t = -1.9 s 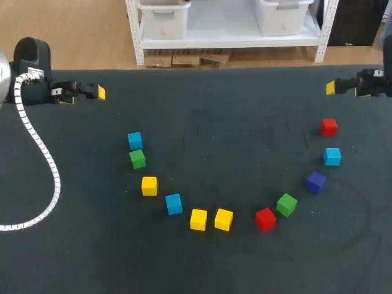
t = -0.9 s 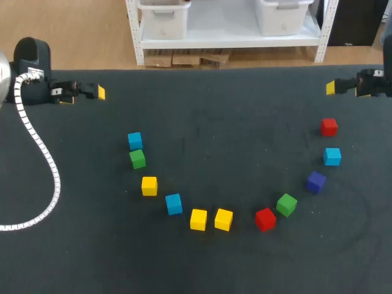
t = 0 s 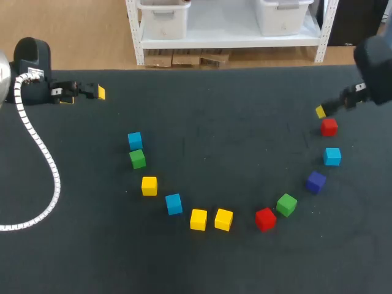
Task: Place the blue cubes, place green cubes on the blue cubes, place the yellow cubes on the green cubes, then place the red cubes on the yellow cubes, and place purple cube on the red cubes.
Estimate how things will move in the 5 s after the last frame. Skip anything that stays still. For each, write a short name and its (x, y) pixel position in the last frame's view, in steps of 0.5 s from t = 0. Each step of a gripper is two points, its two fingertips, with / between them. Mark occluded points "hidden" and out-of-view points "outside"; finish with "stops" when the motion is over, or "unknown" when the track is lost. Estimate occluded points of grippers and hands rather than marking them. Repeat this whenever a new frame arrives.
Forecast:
blue cube: (332, 157) (332, 157) (332, 157) (332, 157) (332, 157) (332, 157) (332, 157) (332, 157) (331, 152) (329, 144) (328, 138)
robot's right gripper: (321, 113)/(349, 103) (337, 137)/(359, 112) (337, 155)/(348, 125) (346, 166)/(346, 136) (342, 176)/(340, 145) (336, 178)/(335, 146) (334, 163)/(335, 152) (336, 158)/(336, 158) (336, 168)/(335, 153) (333, 170)/(332, 146) (334, 172)/(334, 141)

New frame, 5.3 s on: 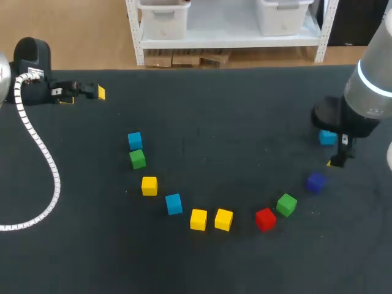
blue cube: (328, 137) (328, 136) (328, 136) (328, 136) (328, 136) (329, 135) (327, 128) (325, 119) (325, 117) (311, 122) (289, 123)
robot's right gripper: (333, 164)/(335, 133) (320, 153)/(337, 126) (311, 135)/(341, 122) (317, 132)/(349, 134) (313, 135)/(343, 135) (324, 139)/(337, 138) (324, 129)/(335, 127) (320, 120)/(329, 116) (322, 120)/(332, 116) (312, 125)/(320, 119) (290, 128)/(292, 118)

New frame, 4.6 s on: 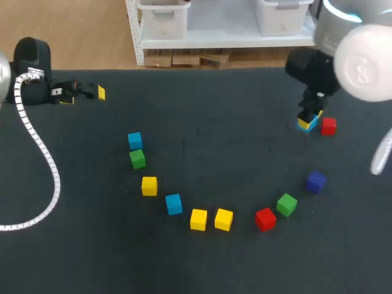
blue cube: (307, 123) (284, 123) (263, 125) (251, 132) (243, 140) (242, 147) (241, 152) (240, 155) stops
robot's right gripper: (305, 126)/(313, 119) (285, 127)/(286, 118) (267, 131)/(264, 122) (252, 136)/(250, 127) (242, 144)/(241, 135) (240, 150)/(239, 142) (243, 159)/(241, 151) (242, 161)/(241, 153) (241, 161)/(240, 153) (241, 158)/(241, 137) (251, 138)/(255, 114)

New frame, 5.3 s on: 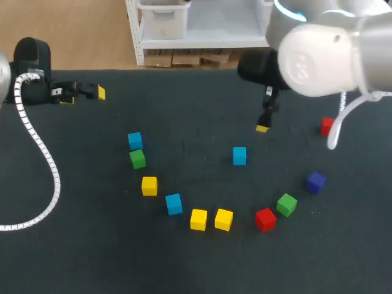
robot's left gripper: (72, 100)/(101, 96) (72, 100)/(101, 96) (72, 100)/(101, 96) (72, 100)/(101, 96) (72, 100)/(101, 96) (72, 100)/(101, 96) (72, 100)/(101, 96) (72, 100)/(101, 96) (74, 94)/(104, 99) (85, 101)/(113, 113) (107, 119)/(140, 121)
robot's right gripper: (261, 130)/(266, 105) (286, 114)/(297, 88) (313, 103)/(330, 78) (349, 101)/(371, 77) (350, 105)/(373, 81) (339, 89)/(368, 72) (343, 77)/(374, 64) stops

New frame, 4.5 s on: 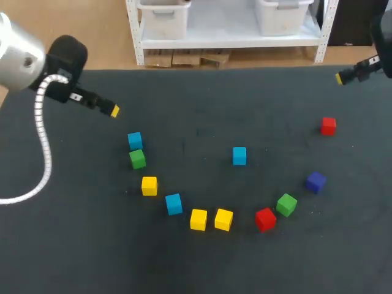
blue cube: (135, 142) (135, 142) (135, 142) (135, 142) (135, 142) (135, 142) (134, 140) (139, 134) (149, 126) (158, 117) (165, 116)
robot's left gripper: (85, 101)/(113, 113) (107, 119)/(140, 121) (113, 122)/(147, 119) (113, 140)/(148, 135) (114, 142)/(148, 138) (119, 139)/(149, 135) (125, 140)/(136, 139) (132, 131)/(144, 133) (148, 116)/(157, 121) (156, 110)/(163, 116) (156, 109)/(162, 116)

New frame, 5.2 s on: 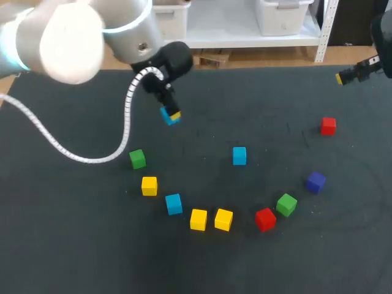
blue cube: (170, 116) (206, 121) (212, 131) (217, 141) (220, 149) (223, 154) (225, 155) stops
robot's left gripper: (170, 108)/(175, 116) (210, 115)/(210, 124) (218, 131)/(216, 138) (219, 136)/(219, 144) (221, 144)/(221, 152) (226, 148)/(227, 156) (227, 150)/(228, 158) (227, 151)/(228, 159) (228, 151)/(228, 159) (227, 152)/(227, 161) (224, 142)/(226, 165)

